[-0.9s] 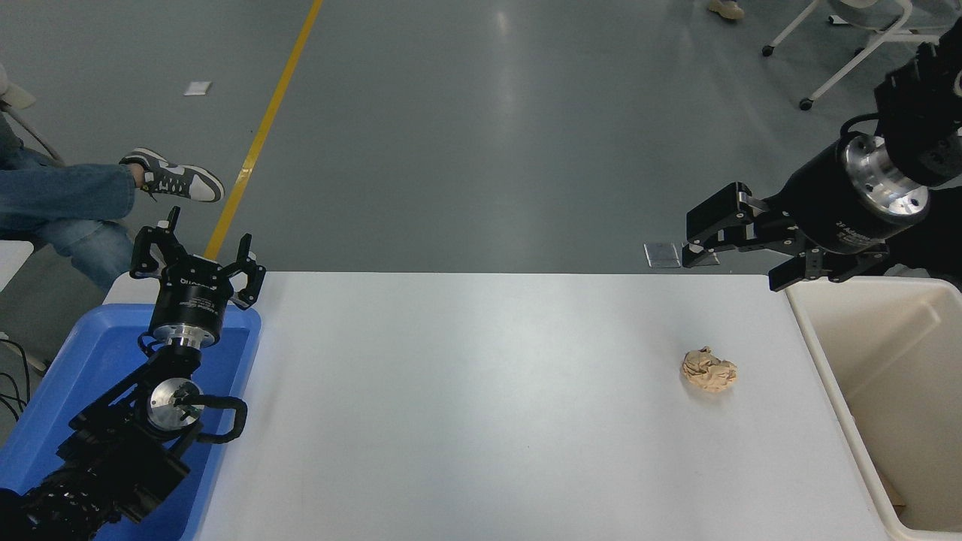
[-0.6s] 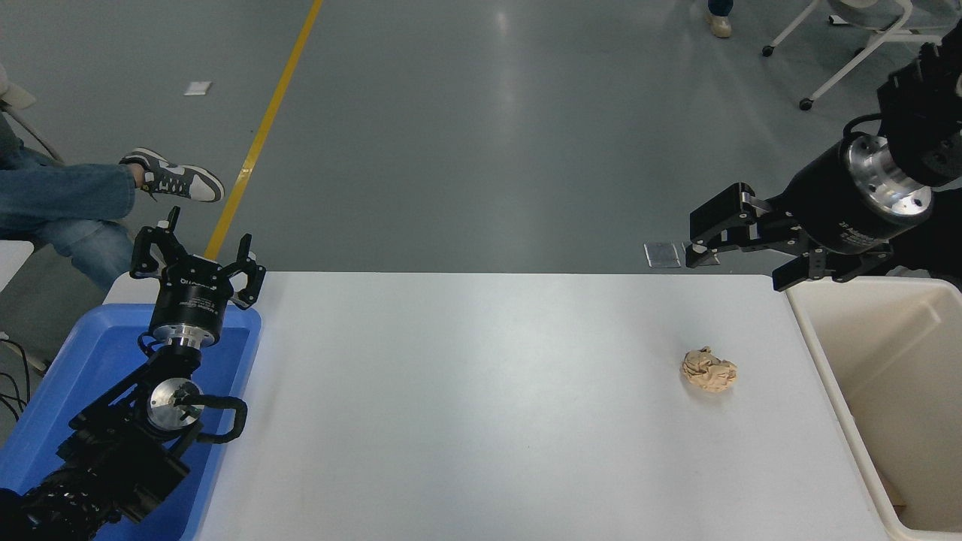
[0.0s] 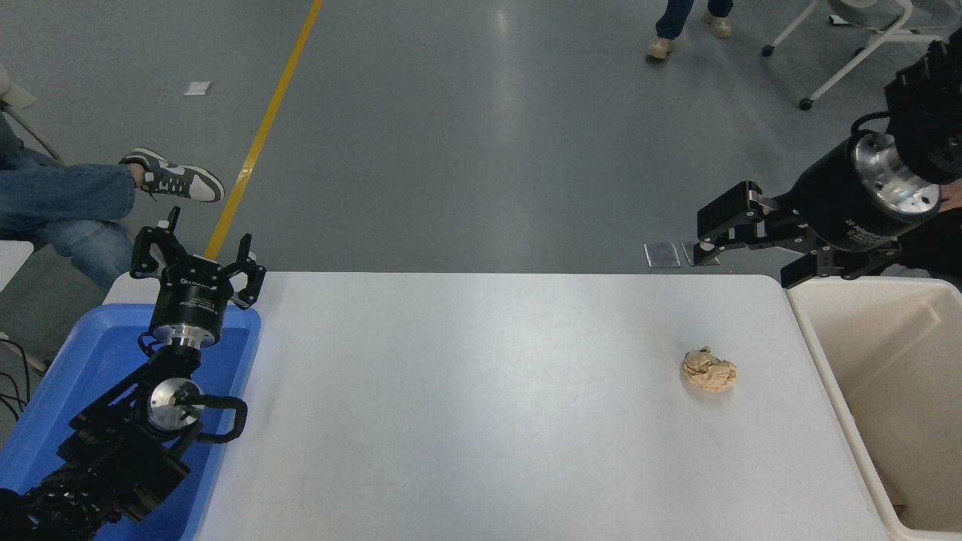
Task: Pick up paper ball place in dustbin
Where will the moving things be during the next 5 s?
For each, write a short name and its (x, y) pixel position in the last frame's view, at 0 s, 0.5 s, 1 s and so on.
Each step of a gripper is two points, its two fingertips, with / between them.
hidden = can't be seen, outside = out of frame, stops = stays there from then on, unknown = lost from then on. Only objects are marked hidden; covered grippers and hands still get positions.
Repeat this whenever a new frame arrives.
robot's right gripper: (700, 254)/(781, 275) (713, 249)/(794, 271) (727, 235)/(806, 260) (731, 242)/(808, 269) (743, 229)/(816, 253) (750, 244)/(819, 264) (724, 288)/(784, 312) (709, 322)/(761, 352) (697, 336)/(745, 369) (693, 342)/(738, 375) (710, 365)/(710, 365)

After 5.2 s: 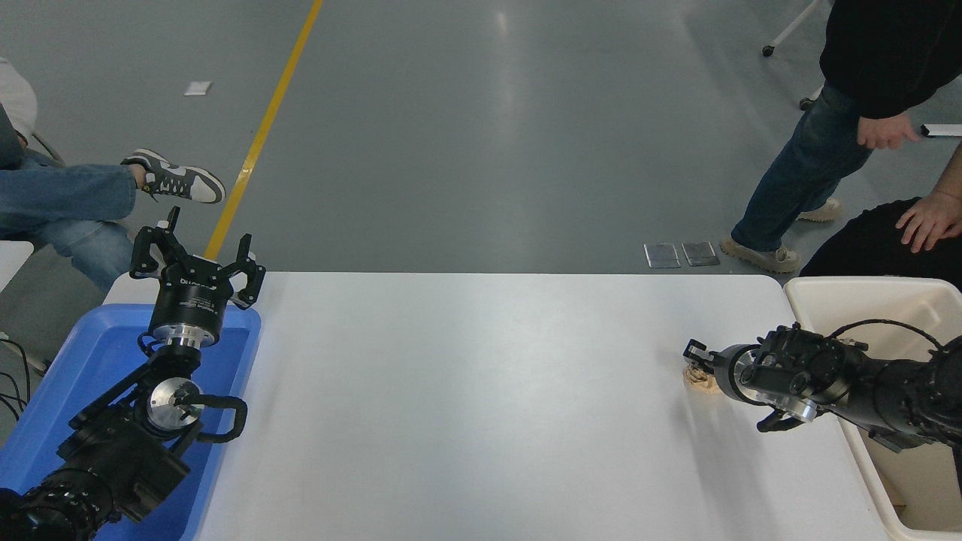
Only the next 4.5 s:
crumpled brown paper ball: (708, 373) (742, 307) (772, 210) (824, 170) (913, 196) (959, 277) (959, 359) hidden hidden hidden
robot's right gripper: (709, 365)/(709, 365) (741, 305)/(741, 305) (768, 204)/(768, 204) (815, 148)/(815, 148) (934, 179)/(934, 179) outside outside outside (885, 208)/(927, 257) (691, 161)/(744, 188)

